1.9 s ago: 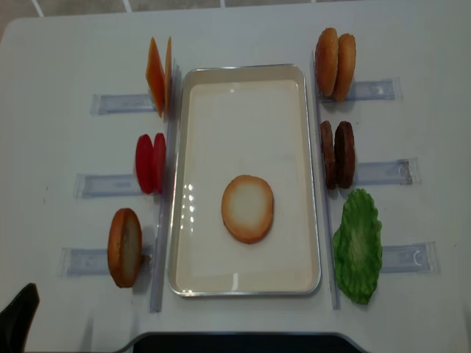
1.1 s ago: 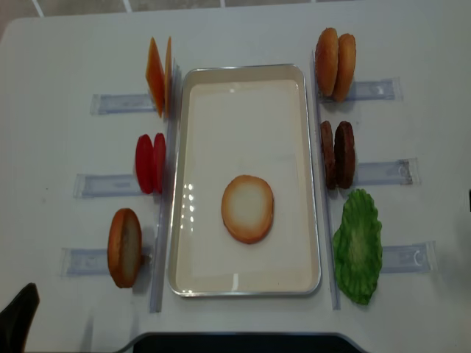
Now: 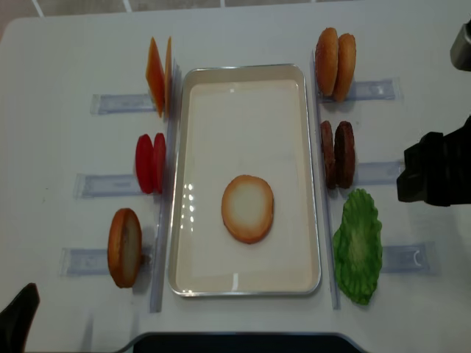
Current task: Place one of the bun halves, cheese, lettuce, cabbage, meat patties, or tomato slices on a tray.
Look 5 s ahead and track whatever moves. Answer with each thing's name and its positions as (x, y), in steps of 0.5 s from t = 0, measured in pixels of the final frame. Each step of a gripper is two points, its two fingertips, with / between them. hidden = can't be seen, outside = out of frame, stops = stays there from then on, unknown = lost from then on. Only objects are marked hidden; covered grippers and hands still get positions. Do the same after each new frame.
green lettuce leaf: (360, 246) (360, 246) (360, 246) (360, 246) (362, 248) (356, 242) (319, 203) (281, 165) (235, 173) (221, 185) (219, 186)
left gripper: (33, 285)/(0, 286) (33, 285)/(0, 286) (33, 285)/(0, 286) (33, 285)/(0, 286) (33, 285)/(0, 286) (33, 285)/(0, 286) (32, 284)/(0, 286) (31, 284)/(0, 285) (27, 284)/(0, 285) (23, 283)/(0, 284) (20, 282)/(0, 284)
right gripper: (412, 199)/(449, 201) (392, 209)/(431, 209) (372, 218)/(413, 216) (353, 228)/(394, 224) (365, 229)/(388, 226) (367, 222)/(375, 221) (326, 185)/(334, 185) (286, 147)/(293, 148) (239, 156)/(246, 158) (223, 167)/(229, 169) (223, 168)/(230, 169)

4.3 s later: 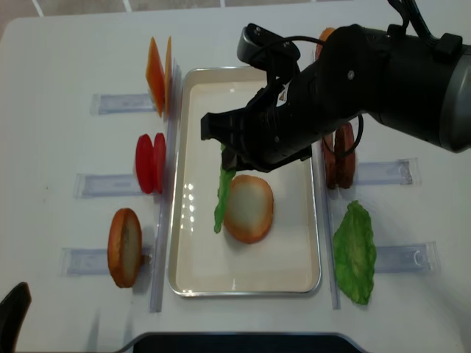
green lettuce leaf: (224, 185) (217, 183) (224, 191) (230, 199) (234, 203) (237, 205) (241, 204) (245, 204) stops
right gripper: (224, 168)/(231, 170) (220, 166)/(226, 167) (229, 172)/(236, 173) (238, 178)/(245, 180) (242, 180)/(251, 183) (248, 176)/(263, 176) (261, 159)/(291, 154) (280, 139)/(323, 130) (346, 95)/(391, 92) (408, 69)/(449, 74) (457, 98)/(470, 103)

